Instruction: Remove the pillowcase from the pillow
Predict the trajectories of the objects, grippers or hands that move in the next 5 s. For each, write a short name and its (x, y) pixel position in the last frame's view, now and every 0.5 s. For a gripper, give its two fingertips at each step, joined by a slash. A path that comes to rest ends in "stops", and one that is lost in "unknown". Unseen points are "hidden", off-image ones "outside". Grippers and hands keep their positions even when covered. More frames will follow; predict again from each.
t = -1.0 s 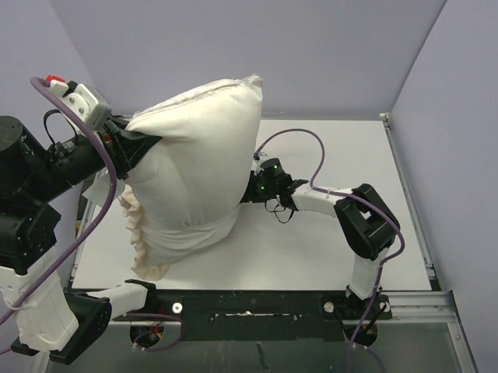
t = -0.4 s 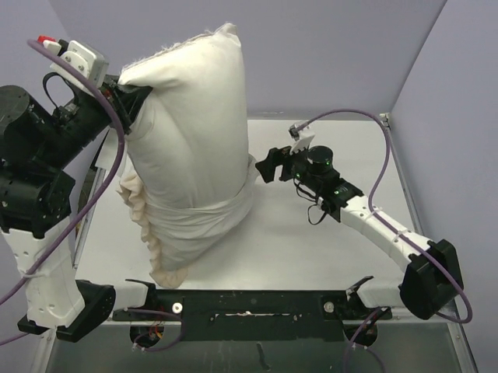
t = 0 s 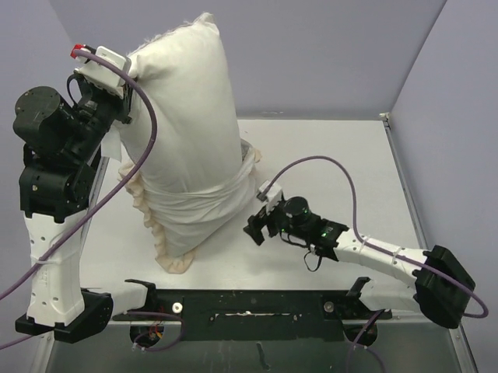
white pillow: (184, 134) (177, 128) (171, 124) (161, 116) (164, 115) (184, 116) (177, 127) (148, 145) (144, 143) (134, 140) (126, 132)
white pillowcase with beige ruffle: (188, 211) (185, 202) (181, 193) (174, 184) (191, 178) (235, 166) (260, 165) (258, 176) (268, 174) (279, 180) (294, 188)
robot's left gripper: (131, 72)/(135, 74) (117, 71)/(121, 73) (103, 68)/(107, 69) (97, 64)/(101, 65) (97, 61)/(101, 63) (102, 57)/(106, 59) (114, 86)/(117, 88) (57, 106)/(60, 107) (50, 105)/(53, 106) (34, 93)/(37, 93) (2, 71)/(6, 72)
robot's right gripper: (244, 229)/(261, 209) (180, 272)/(184, 242) (175, 274)/(177, 249) (184, 245)/(185, 242) (241, 226)/(242, 225) (304, 195)/(305, 196) (367, 185)/(369, 186) (368, 186)/(369, 187) (385, 182)/(386, 183) (398, 174)/(399, 175) (413, 173)/(414, 174)

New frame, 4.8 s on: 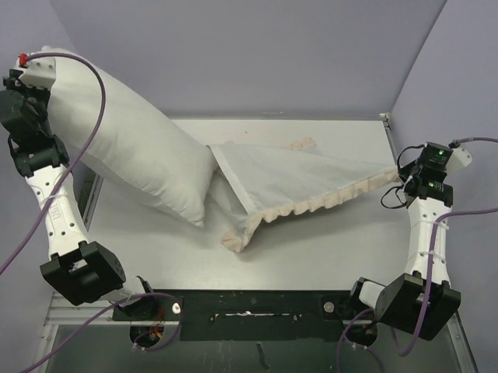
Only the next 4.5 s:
white pillow: (128, 138) (123, 122) (228, 110) (224, 146) (205, 166) (197, 167) (194, 169) (195, 166) stops
white pillowcase with beige ruffle: (286, 183) (305, 195) (311, 198) (338, 208) stops
robot's left gripper: (15, 78)/(19, 79) (73, 54)/(77, 55) (192, 51)/(196, 54) (145, 99)/(148, 101) (116, 108)/(148, 120) (139, 182)/(165, 183) (143, 187)/(169, 188) (146, 171)/(173, 171) (147, 173)/(173, 173) unknown
robot's right gripper: (408, 172)/(409, 173) (390, 173)/(391, 175) (362, 175)/(383, 188) (332, 174)/(361, 182) (329, 183)/(359, 187) (353, 187)/(381, 196) (355, 201)/(382, 211) (328, 198)/(354, 197) (327, 190)/(353, 188) unknown

